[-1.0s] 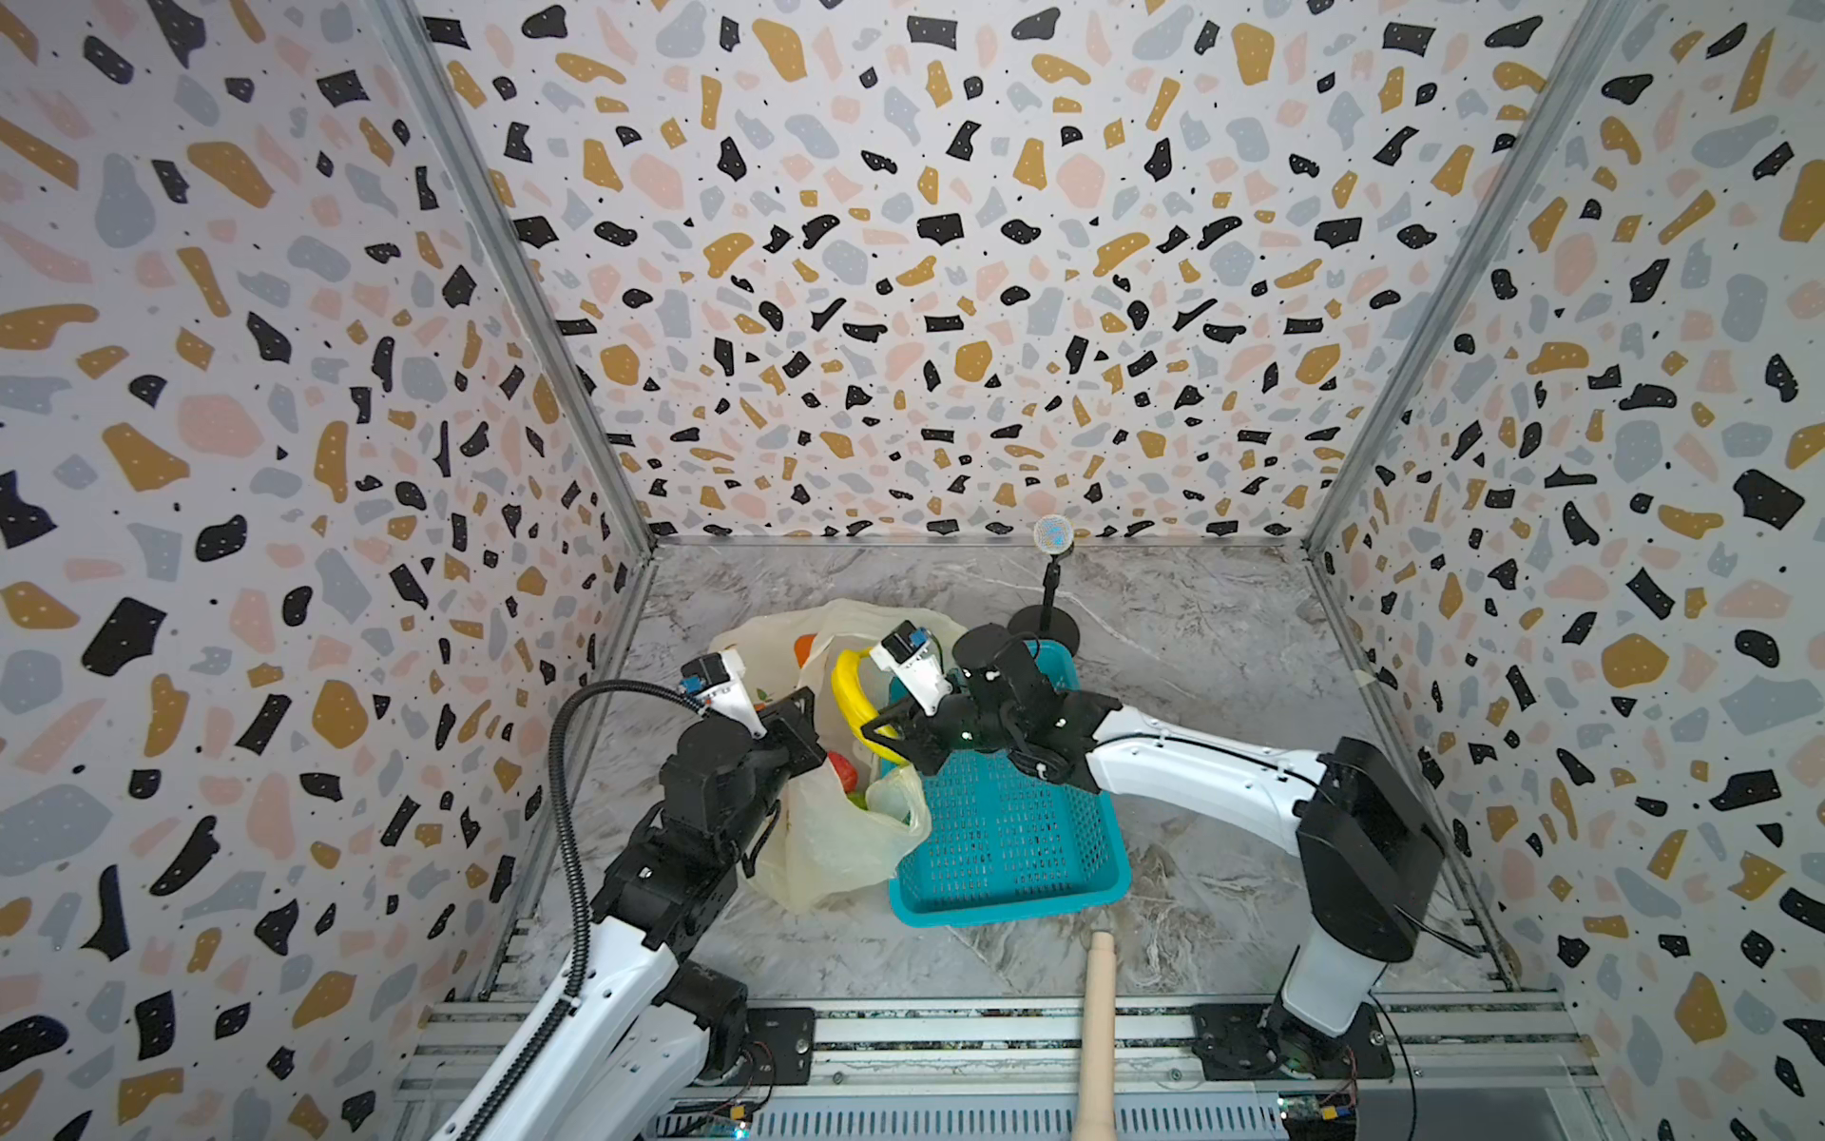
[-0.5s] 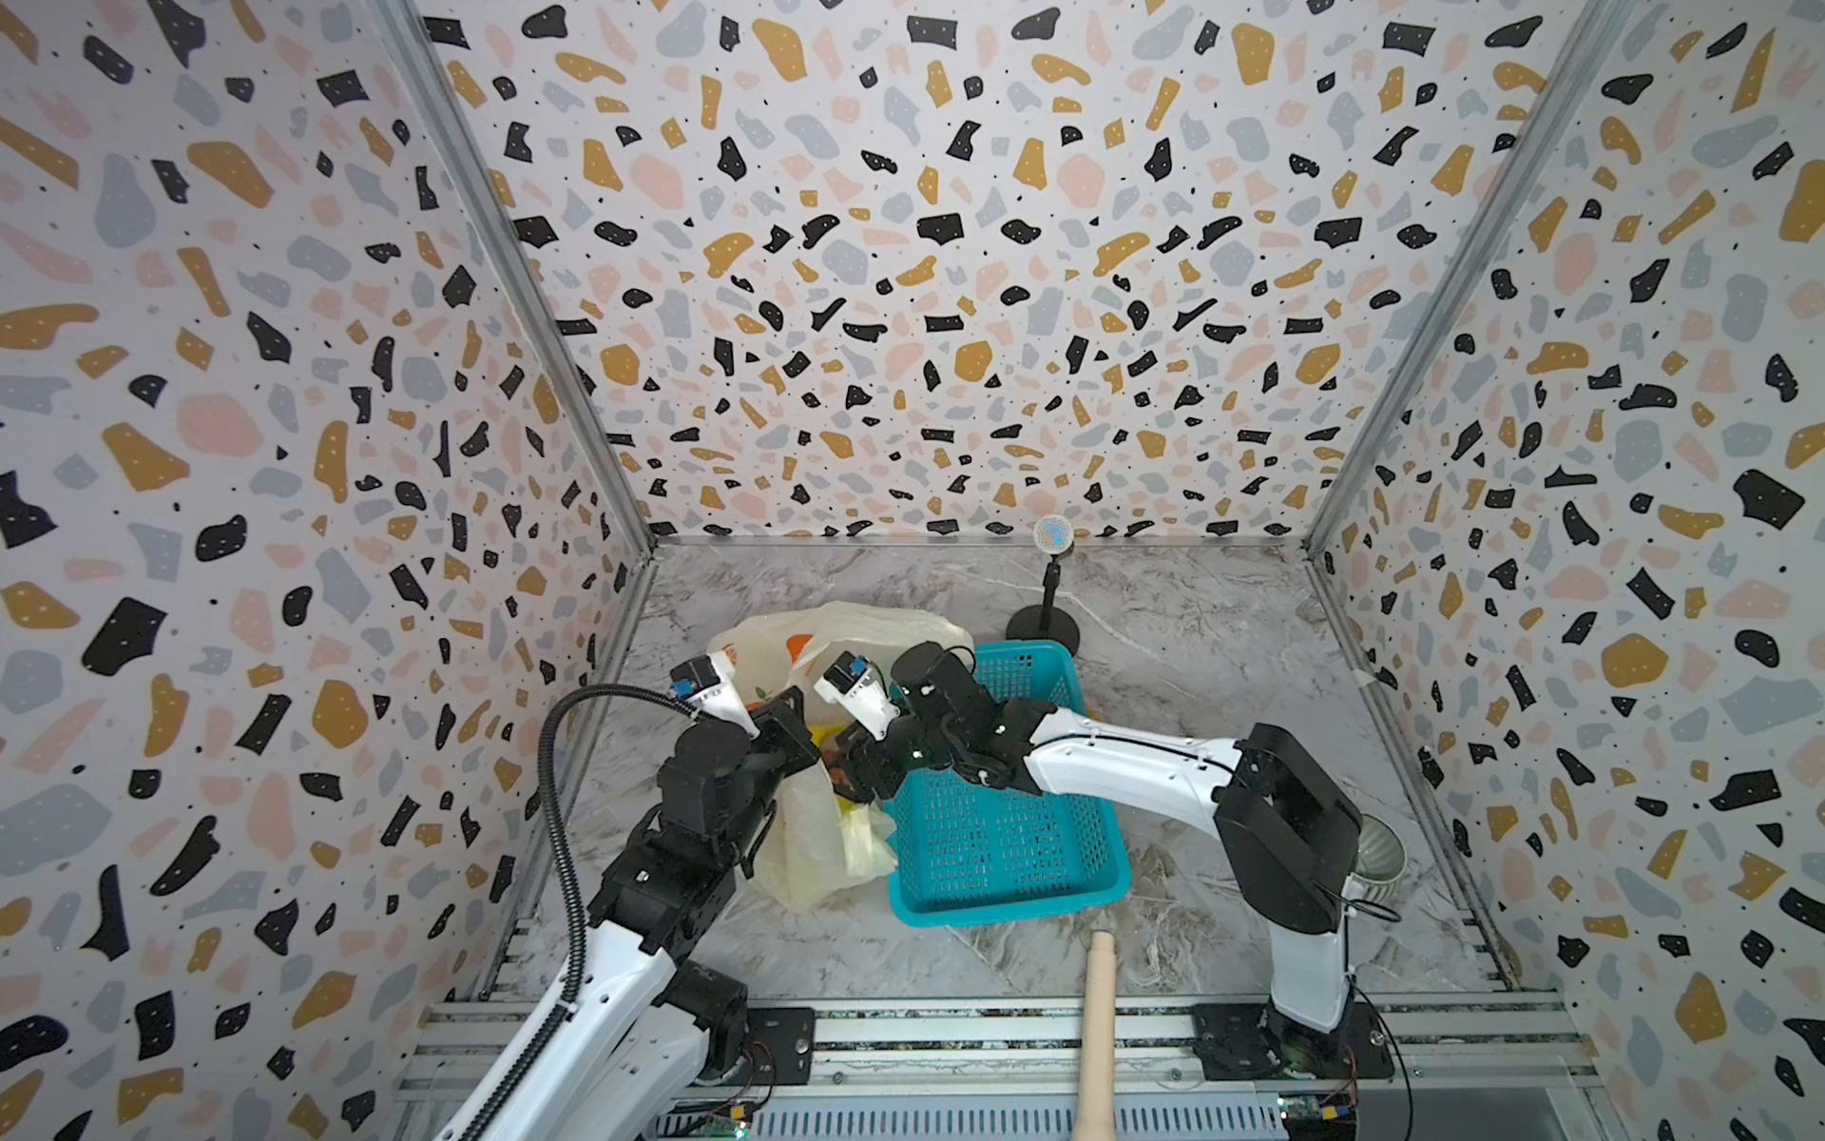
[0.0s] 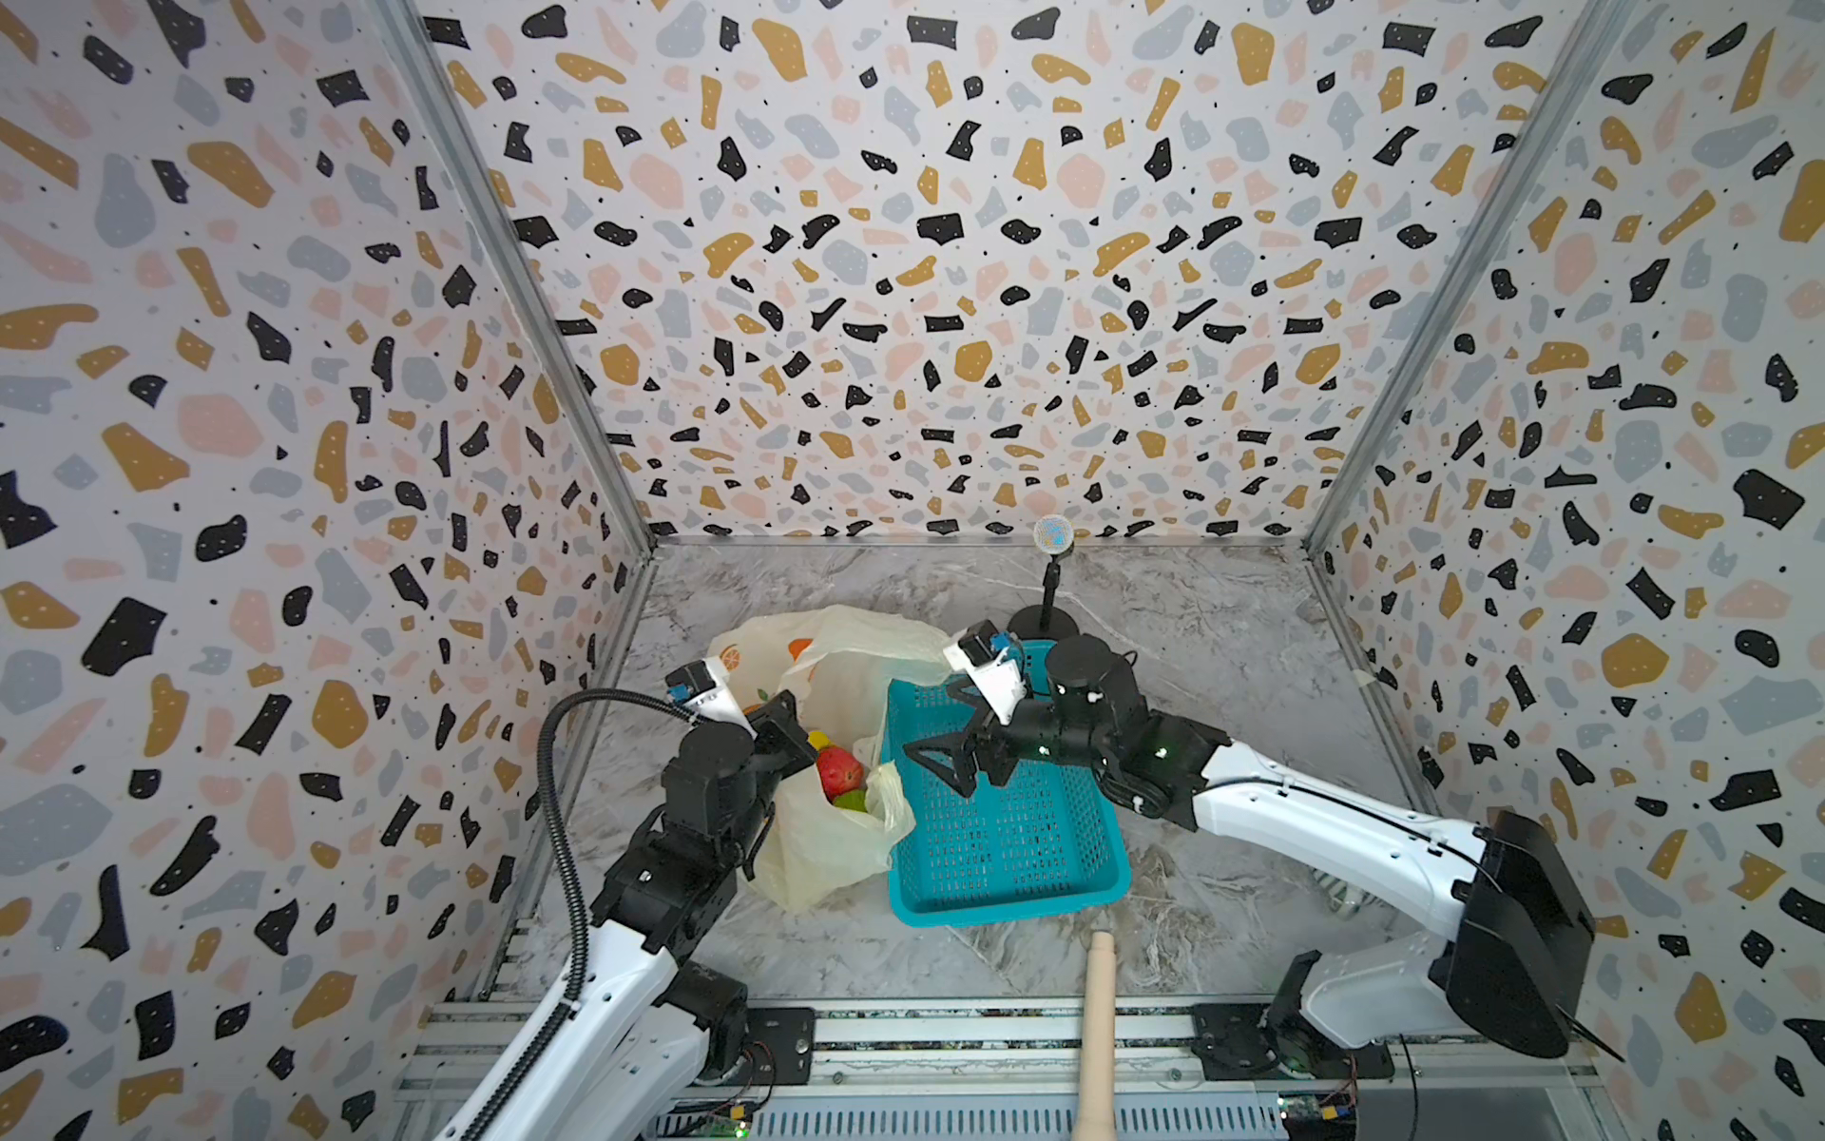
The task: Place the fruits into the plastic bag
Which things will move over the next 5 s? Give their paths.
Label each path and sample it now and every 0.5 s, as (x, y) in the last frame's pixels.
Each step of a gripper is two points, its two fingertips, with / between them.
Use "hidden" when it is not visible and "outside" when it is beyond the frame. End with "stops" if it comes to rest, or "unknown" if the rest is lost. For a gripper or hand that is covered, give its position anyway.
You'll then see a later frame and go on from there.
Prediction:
cream plastic bag: (824, 750) (822, 748) (795, 746) (754, 740) (775, 718) (800, 705) (838, 706) stops
robot's left gripper: (790, 697)/(790, 697) (791, 699)/(791, 699) (752, 719)/(752, 719) (678, 752)/(678, 752) (731, 728)/(731, 728) (786, 664)/(786, 664) (828, 670)/(828, 670) (636, 698)/(710, 645) (605, 787)/(678, 743) (635, 766)/(704, 725) (645, 739)/(710, 706)
robot's right gripper: (905, 751)/(945, 695) (879, 862)/(906, 794) (833, 775)/(834, 774) (736, 731)/(737, 729) (791, 666)/(791, 664) (847, 647)/(847, 645) (959, 687)/(993, 657) (1160, 661)/(1240, 669) (1212, 752)/(1293, 764) (1220, 713)/(1297, 726) (1204, 700)/(1277, 705)

